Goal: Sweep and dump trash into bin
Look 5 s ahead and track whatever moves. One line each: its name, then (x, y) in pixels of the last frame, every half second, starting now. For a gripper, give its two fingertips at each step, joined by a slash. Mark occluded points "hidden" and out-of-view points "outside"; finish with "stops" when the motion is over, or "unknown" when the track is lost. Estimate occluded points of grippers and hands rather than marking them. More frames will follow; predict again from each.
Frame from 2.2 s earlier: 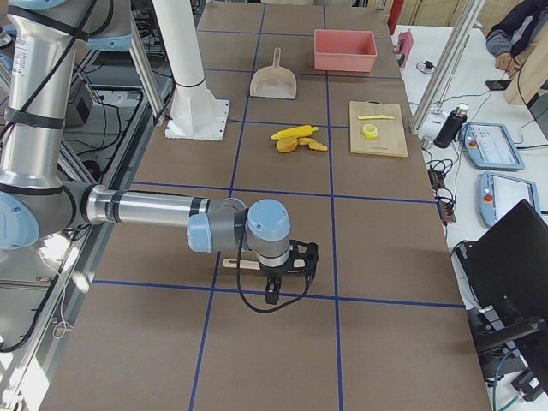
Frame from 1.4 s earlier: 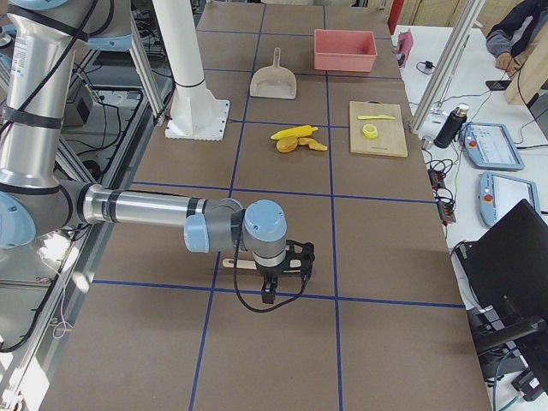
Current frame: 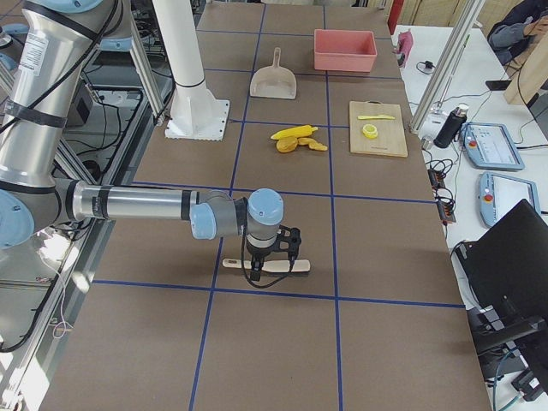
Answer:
beige hand brush: (268, 266) (268, 266) (268, 266) (268, 266) (270, 267) (273, 266) (290, 251) (294, 243) (300, 230) (301, 210) (300, 184)
robot's left gripper: outside outside outside outside (304, 5)/(296, 13) (294, 23)/(280, 29) (294, 33)/(277, 37) (290, 45)/(273, 47) (287, 54)/(271, 55) (288, 61)/(272, 61) (286, 66)/(270, 65)
robot's right gripper: (262, 249)/(258, 276) (245, 249)/(241, 273) (241, 252)/(237, 276) (240, 257)/(237, 276) (240, 262)/(239, 271) (244, 259)/(243, 266) (259, 248)/(258, 255) (263, 237)/(262, 244) (268, 227)/(267, 234) (273, 196)/(271, 204) (275, 166)/(273, 174)

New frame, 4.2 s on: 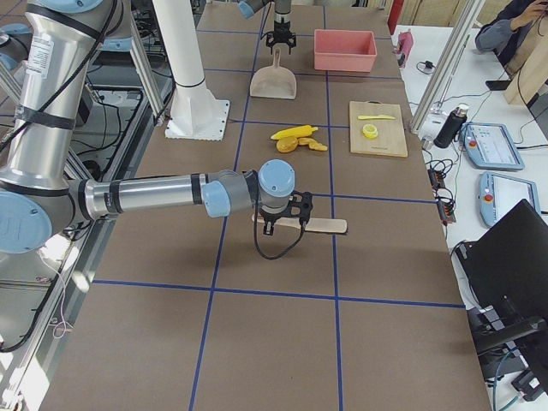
beige hand brush: (302, 224) (301, 199) (299, 174) (298, 155) (296, 152) (295, 149) (295, 148) (295, 147) (295, 146) (295, 144) (295, 141)
beige dustpan: (274, 80) (274, 80) (274, 80) (274, 80) (274, 80) (274, 80) (280, 82) (287, 84) (293, 88) (296, 96) (299, 105)
robot's left gripper: (287, 58)/(271, 58) (288, 63)/(272, 63) (285, 67)/(269, 66) (283, 67)/(268, 66) (282, 65)/(266, 64) (276, 66)/(270, 66) (274, 60)/(273, 60) (280, 59)/(280, 59) (290, 69)/(290, 69) (298, 81)/(298, 81) (300, 88)/(299, 88)
robot's right gripper: (271, 218)/(270, 226) (274, 181)/(271, 189) (272, 159)/(271, 167) (259, 148)/(259, 156) (254, 142)/(254, 149) (261, 148)/(262, 155) (262, 149)/(263, 156) (264, 149)/(265, 155) (265, 147)/(266, 153) (264, 147)/(265, 153) (264, 143)/(265, 149)

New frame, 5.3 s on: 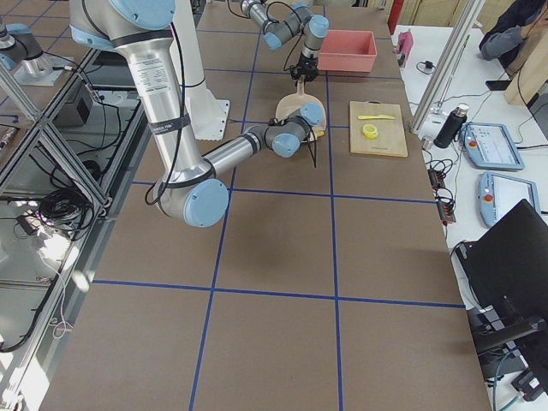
beige hand brush: (295, 140) (293, 135) (292, 130) (292, 127) (296, 128) (314, 133) (333, 138) (344, 149) (333, 181) (321, 213) (299, 235)
beige dustpan: (301, 110) (300, 110) (300, 110) (299, 110) (299, 110) (300, 105) (301, 101) (305, 91) (318, 59) (331, 28) (336, 9)
yellow corn cob: hidden hidden hidden hidden hidden hidden hidden (292, 91) (303, 59) (315, 28) (322, 9)
yellow-brown potato: hidden hidden hidden hidden hidden hidden hidden (292, 100) (306, 68) (319, 36) (327, 15)
tan ginger root: (311, 132) hidden hidden hidden hidden hidden hidden (313, 96) (323, 63) (332, 29) (337, 12)
robot's left gripper: (299, 89)/(298, 89) (298, 90)/(298, 90) (296, 91)/(296, 91) (296, 92)/(296, 92) (296, 93)/(296, 93) (296, 94)/(296, 94) (296, 94)/(296, 94) (293, 84)/(293, 84) (304, 48)/(304, 48) (312, 16)/(311, 16) (306, 4)/(306, 4)
robot's right gripper: (265, 139)/(266, 145) (264, 131)/(265, 137) (264, 123)/(265, 129) (264, 120)/(265, 126) (269, 118)/(270, 124) (277, 114)/(278, 120) (298, 118)/(298, 125) (317, 138)/(316, 145) (319, 163)/(318, 170) (302, 206)/(302, 213) (266, 231)/(266, 238)

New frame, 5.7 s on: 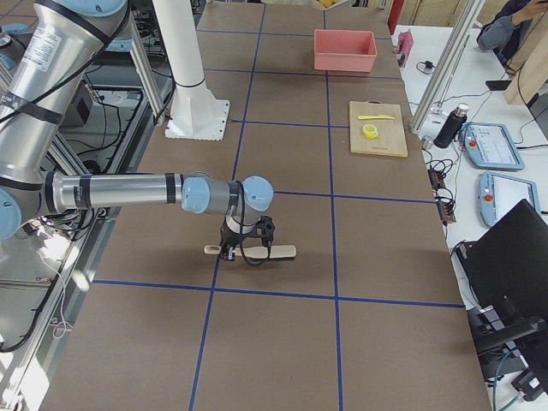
beige hand brush: (252, 252) (251, 258) (251, 262) (258, 250) (261, 248) stops
beige dustpan: (330, 0) (334, 0) (338, 1) (348, 9) (346, 11) (344, 13) (345, 8) (347, 1) (354, 2) (362, 3) (370, 4)
yellow corn cob: (325, 1) (326, 2) (328, 3) (335, 4) (338, 16) (342, 28) (344, 41) (347, 53) stops
yellow-brown potato: (329, 3) (329, 4) (330, 6) (337, 16) (339, 33) (341, 50) hidden hidden hidden hidden hidden
tan ginger root: hidden hidden (338, 2) (347, 10) (349, 25) (351, 41) hidden hidden hidden hidden hidden
robot's right gripper: (222, 249)/(222, 256) (217, 260)/(216, 268) (226, 252)/(225, 260) (229, 245)/(229, 252) (233, 241)/(232, 248) (237, 240)/(237, 247) (241, 232)/(240, 252) (252, 229)/(251, 254) (277, 245)/(274, 272) (283, 256)/(274, 284) (301, 253)/(295, 281)

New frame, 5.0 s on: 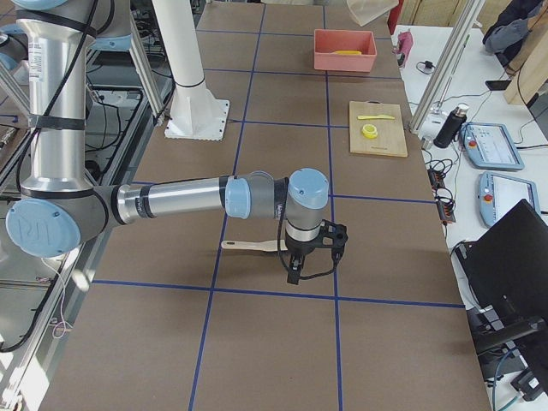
beige dustpan: (370, 4) (343, 40) (318, 73) (310, 80) (303, 89) (299, 95) stops
robot's left gripper: outside (326, 29)/(325, 29) (306, 57)/(306, 57) (294, 70)/(294, 70) (292, 77)/(292, 77) (294, 79)/(293, 79) (305, 74)/(289, 73) (311, 63)/(295, 65) (324, 34)/(315, 42) (324, 8)/(321, 17) outside/(313, 7)

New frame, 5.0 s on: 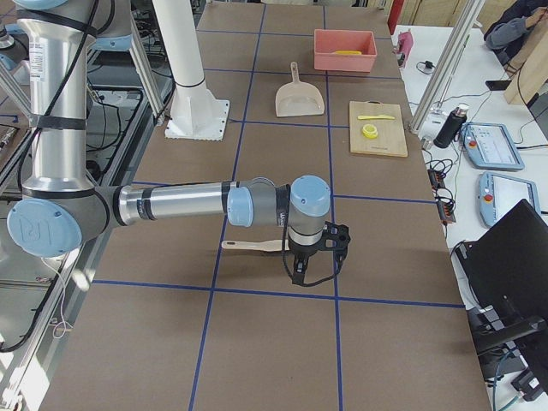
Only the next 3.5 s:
robot's left gripper: outside/(313, 7) outside/(303, 7) stops

